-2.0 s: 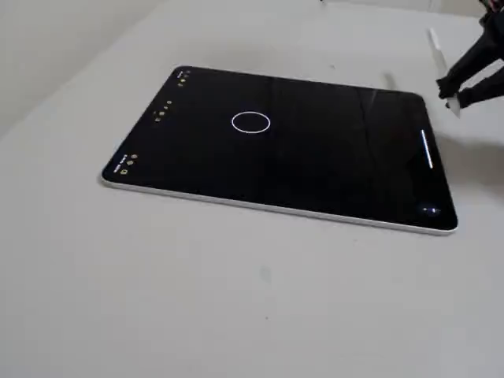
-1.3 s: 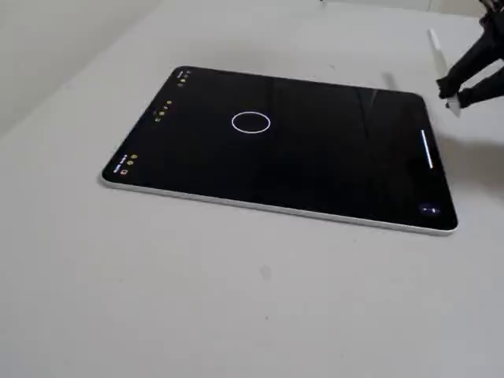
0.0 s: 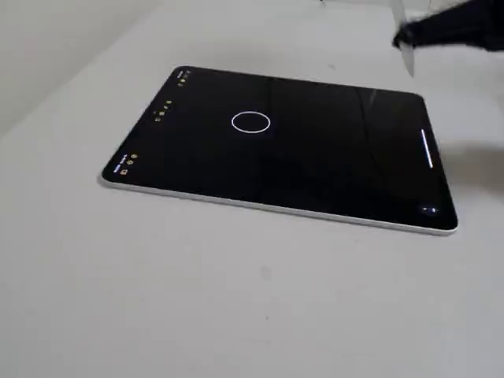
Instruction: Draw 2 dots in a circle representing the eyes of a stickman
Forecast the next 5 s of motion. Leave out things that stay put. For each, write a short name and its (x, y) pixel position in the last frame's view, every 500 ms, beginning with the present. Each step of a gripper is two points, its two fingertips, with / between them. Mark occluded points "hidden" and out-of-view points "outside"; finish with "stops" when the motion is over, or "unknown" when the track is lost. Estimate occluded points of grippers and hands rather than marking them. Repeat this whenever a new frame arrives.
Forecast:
white stylus: (402, 21) (316, 20) (260, 25) (249, 37) (238, 49) (234, 55) (235, 58) (233, 40) (232, 24) (234, 47) (235, 42)
black robot gripper: (400, 34)/(398, 42) (315, 37)/(312, 46) (261, 45)/(257, 54) (251, 59)/(248, 69) (242, 74)/(238, 84) (238, 82)/(235, 93) (238, 84)/(235, 95) (235, 65)/(232, 75) (233, 48)/(230, 57) (239, 74)/(236, 84) (241, 63)/(237, 74)

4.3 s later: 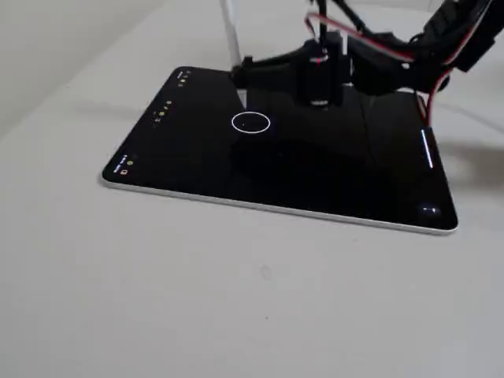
white stylus: (233, 43) (235, 54) (235, 24) (235, 0) hidden hidden (439, 63) (440, 76) stops
black robot gripper: (237, 69)/(234, 79) (243, 81)/(239, 92) (238, 36)/(235, 46) (235, 1)/(232, 9) outside outside (443, 81)/(451, 95) (443, 94)/(454, 109) stops

